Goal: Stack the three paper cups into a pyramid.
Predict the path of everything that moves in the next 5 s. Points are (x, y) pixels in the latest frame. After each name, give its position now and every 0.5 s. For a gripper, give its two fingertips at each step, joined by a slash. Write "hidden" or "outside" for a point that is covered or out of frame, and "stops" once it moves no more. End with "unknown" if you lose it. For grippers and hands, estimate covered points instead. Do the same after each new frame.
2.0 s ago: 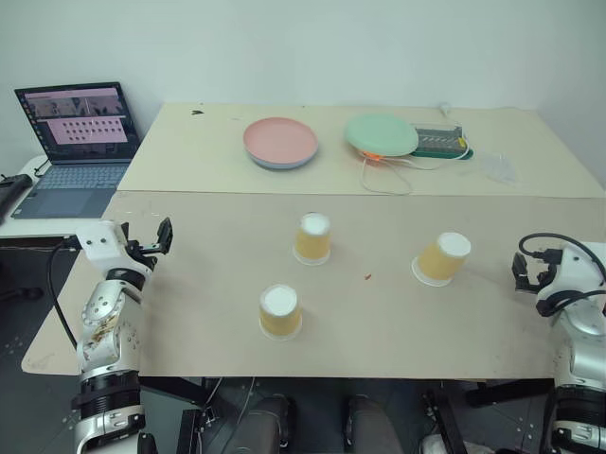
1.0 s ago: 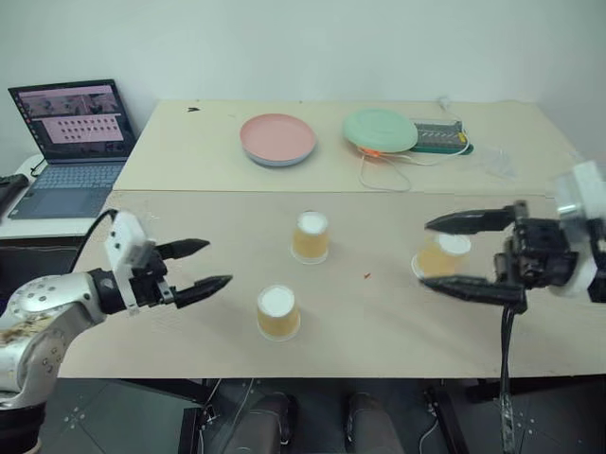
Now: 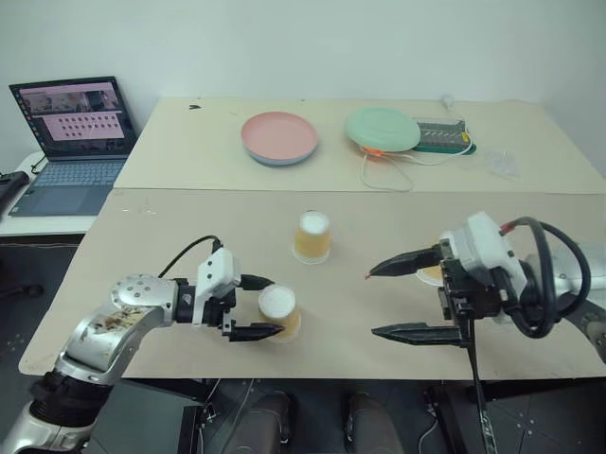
yellow paper cup: (279, 313) (279, 313) (313, 293) (352, 282) (364, 280) (357, 271) stops
yellow paper cup: (312, 238) (312, 238) (316, 238) (323, 238) (321, 238) (321, 233) (317, 235) (322, 235) (326, 235) stops
left gripper: (286, 328)/(276, 283) (288, 325)/(276, 284) (324, 304)/(312, 266) (366, 295)/(351, 259) (377, 297)/(361, 258) (360, 255)/(343, 220) (298, 211)/(270, 187) (306, 247)/(279, 226) (349, 229)/(327, 207) (352, 228)/(329, 205) (345, 223)/(328, 208)
right gripper: (371, 331)/(368, 273) (367, 329)/(366, 271) (373, 313)/(377, 259) (377, 307)/(384, 253) (377, 307)/(385, 252) (377, 303)/(384, 250) (373, 303)/(382, 251) (373, 302)/(382, 250) (375, 300)/(386, 248) stops

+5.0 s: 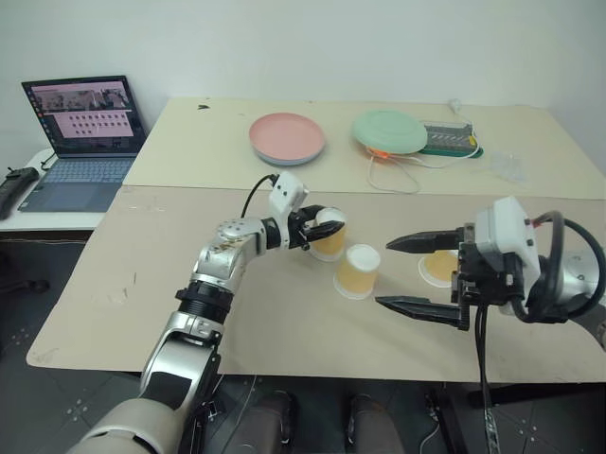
yellow paper cup: (329, 236) (295, 250) (287, 263) (314, 269) (318, 270) (315, 270) (312, 270) stops
yellow paper cup: (446, 260) (444, 260) (442, 259) (442, 259) (442, 259) (442, 259) (441, 258) (438, 256) (437, 256) (435, 254) (433, 253)
left gripper: (345, 223)/(328, 208) (312, 242)/(299, 223) (306, 256)/(293, 235) (333, 262)/(320, 240) (331, 255)/(318, 227) (318, 241)/(306, 204) (312, 238)/(299, 197) (313, 244)/(302, 201) (314, 247)/(303, 203) (311, 251)/(298, 205) (299, 254)/(288, 210)
right gripper: (375, 299)/(385, 246) (373, 295)/(385, 243) (372, 293)/(384, 242) (374, 292)/(387, 239) (381, 291)/(396, 240) (393, 290)/(410, 244) (430, 286)/(458, 253) (438, 279)/(474, 259) (429, 254)/(465, 241) (416, 242)/(449, 232) (419, 238)/(445, 230)

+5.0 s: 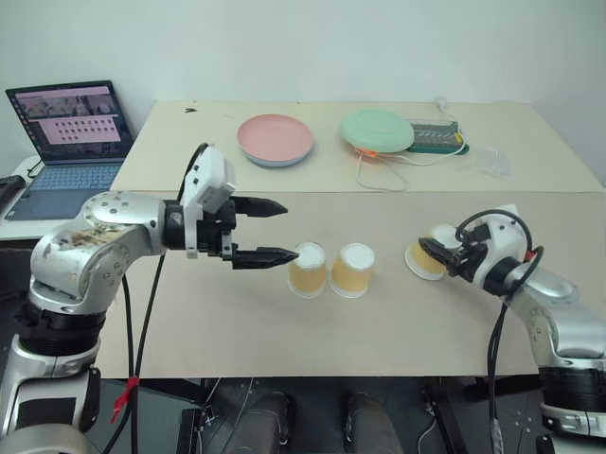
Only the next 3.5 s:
yellow paper cup: (433, 253) (411, 173) (360, 222) (343, 233) (336, 238) (333, 239) (342, 241) (329, 238)
left gripper: (299, 254)/(288, 210) (283, 258)/(268, 218) (285, 259)/(270, 218) (286, 259)/(270, 217) (285, 258)/(269, 217) (285, 258)/(269, 217) (273, 206)/(241, 175) (179, 206)/(137, 212)
right gripper: (419, 238)/(445, 230) (393, 170)/(422, 132) (343, 225)/(358, 184) (326, 237)/(336, 194) (319, 239)/(325, 195) (316, 236)/(320, 189) (401, 96)/(438, 60) (490, 240)/(526, 233)

